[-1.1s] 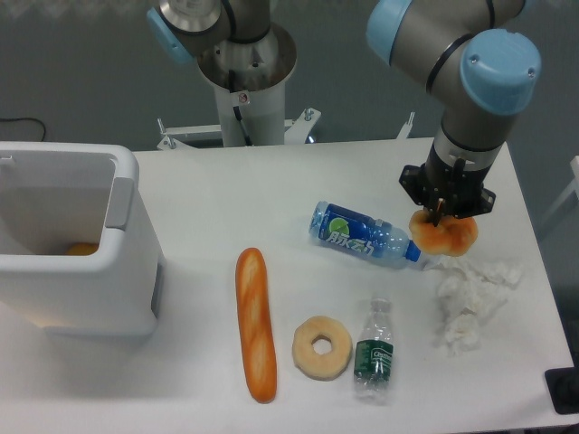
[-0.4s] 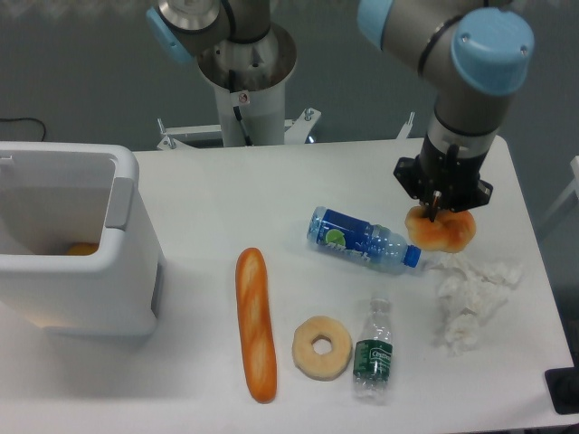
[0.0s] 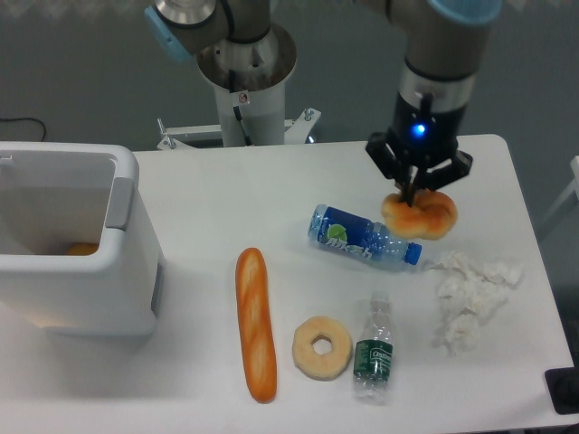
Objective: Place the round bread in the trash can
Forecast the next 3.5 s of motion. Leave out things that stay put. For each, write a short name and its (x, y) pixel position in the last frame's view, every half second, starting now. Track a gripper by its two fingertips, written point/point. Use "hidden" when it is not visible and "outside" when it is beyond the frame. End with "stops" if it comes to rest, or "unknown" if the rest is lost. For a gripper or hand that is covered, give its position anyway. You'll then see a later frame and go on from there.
round bread roll: (419, 214) (333, 197) (179, 205) (70, 207) hidden hidden hidden hidden
gripper: (409, 203)/(409, 203) (318, 184)/(318, 184) (169, 193)/(169, 193) (66, 191)/(66, 191) (44, 190)/(29, 180) (64, 193)/(12, 157) (252, 214)/(186, 194) (392, 226)/(334, 207)

